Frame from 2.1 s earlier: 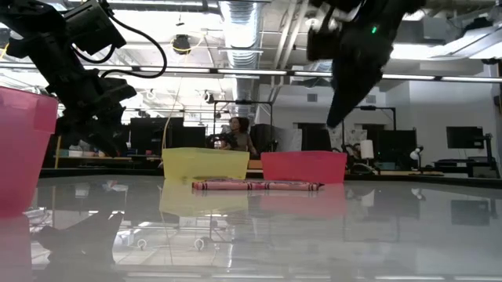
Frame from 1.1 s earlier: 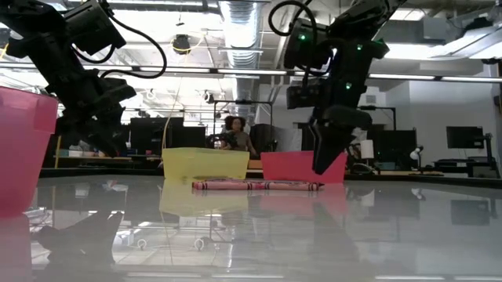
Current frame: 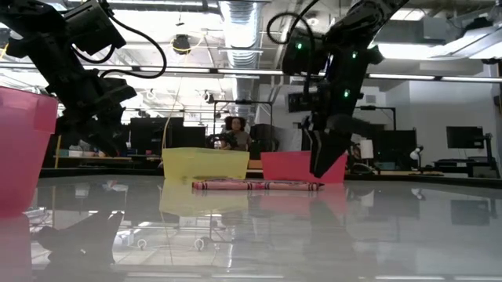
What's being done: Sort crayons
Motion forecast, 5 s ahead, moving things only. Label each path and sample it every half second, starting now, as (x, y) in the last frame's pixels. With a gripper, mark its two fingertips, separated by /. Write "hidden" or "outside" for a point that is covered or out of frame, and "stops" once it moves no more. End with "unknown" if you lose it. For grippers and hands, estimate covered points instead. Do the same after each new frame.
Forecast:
purple crayon: (296, 184) (296, 184) (297, 184) (290, 177) (247, 138) (220, 119) (216, 132) (213, 144) hidden hidden hidden
robot's right gripper: (316, 177)/(312, 173) (320, 195)/(316, 191) (320, 195)/(319, 195) (323, 183)/(323, 183) (279, 133)/(279, 134) (216, 114)/(216, 114) (206, 124)/(206, 124) (223, 143)/(223, 143) (225, 154)/(225, 154) (226, 154)/(228, 153) (224, 134)/(227, 134)

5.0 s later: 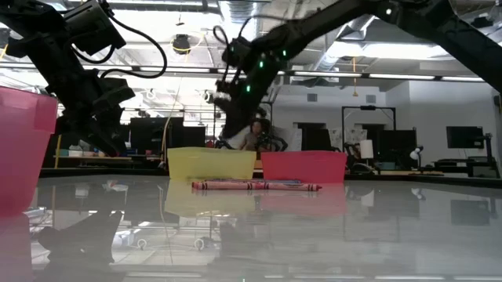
robot's right gripper: (224, 134)/(227, 134) (254, 113)/(257, 114) (288, 125)/(290, 125) (245, 105)/(247, 107) (246, 125)/(250, 126) (235, 137)/(239, 138) (222, 156)/(227, 157) (233, 173)/(239, 174) (225, 164)/(230, 165) (214, 155)/(219, 156) (209, 170)/(215, 171)

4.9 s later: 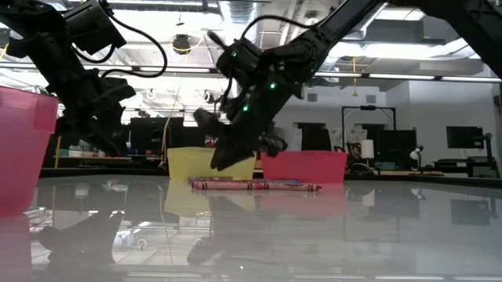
pink crayon: (217, 181) (217, 181) (217, 181) (217, 181) (216, 181) (213, 175) (209, 161) (184, 136) (147, 112) (56, 19) hidden
blue crayon: (206, 179) (206, 179) (206, 179) (206, 179) (202, 180) (193, 181) stops
robot's right gripper: (208, 163)/(214, 165) (209, 170)/(215, 171) (211, 169)/(216, 170) (210, 168)/(215, 170) (206, 177)/(211, 178) (216, 185)/(219, 186) (216, 177)/(217, 177) (181, 126)/(181, 126) (145, 96)/(146, 96) outside outside

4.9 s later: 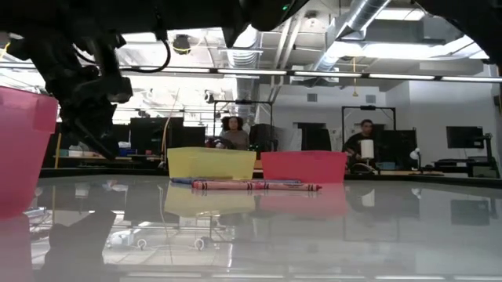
robot's left gripper: (113, 159)/(117, 154) (112, 159)/(117, 154) (110, 160)/(116, 154) (109, 160)/(115, 154) (109, 160)/(115, 154) (109, 160)/(115, 154) (123, 145)/(126, 135) (140, 135)/(142, 125) (157, 126)/(162, 118) (157, 127)/(163, 119) (154, 130)/(161, 122)
robot's right gripper: outside outside outside outside outside (198, 74)/(204, 78) (272, 105)/(274, 106) (247, 106)/(248, 107) (247, 130)/(246, 131) (242, 149)/(241, 150) (242, 167)/(241, 166)

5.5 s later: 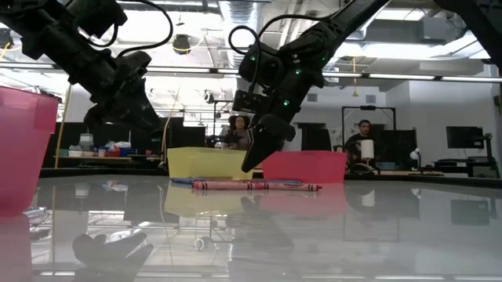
purple crayon: (259, 182) (259, 182) (261, 181) (261, 181) (260, 181) (215, 121) (204, 127) hidden hidden hidden hidden
robot's left gripper: (152, 132)/(159, 124) (151, 132)/(158, 125) (151, 132)/(158, 125) (151, 132)/(158, 125) (151, 133)/(158, 125) (147, 136)/(154, 129) (146, 137)/(153, 130) (144, 139)/(151, 132) stops
robot's right gripper: (241, 167)/(241, 165) (252, 181)/(251, 179) (257, 185)/(258, 184) (258, 185)/(258, 185) (253, 179)/(253, 179) (211, 113)/(211, 113) (204, 121)/(204, 121) (205, 129)/(208, 130) (219, 98)/(222, 101) (236, 114)/(237, 116) (213, 145)/(214, 146)

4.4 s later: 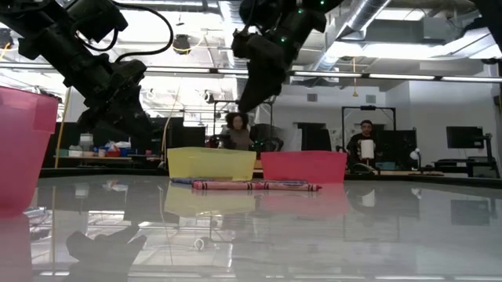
purple crayon: (242, 183) (242, 183) (242, 183) (242, 183) (241, 181) (232, 163) (212, 130) (198, 104) (207, 109) (216, 126) hidden
robot's right gripper: (240, 106)/(241, 108) (214, 135)/(216, 136) (219, 178)/(221, 177) (228, 184)/(230, 183) (229, 184)/(230, 184) (218, 159)/(218, 159) (198, 121)/(198, 121) (190, 84)/(190, 84) (202, 96)/(202, 97) (210, 114)/(211, 114) (210, 114)/(213, 116)

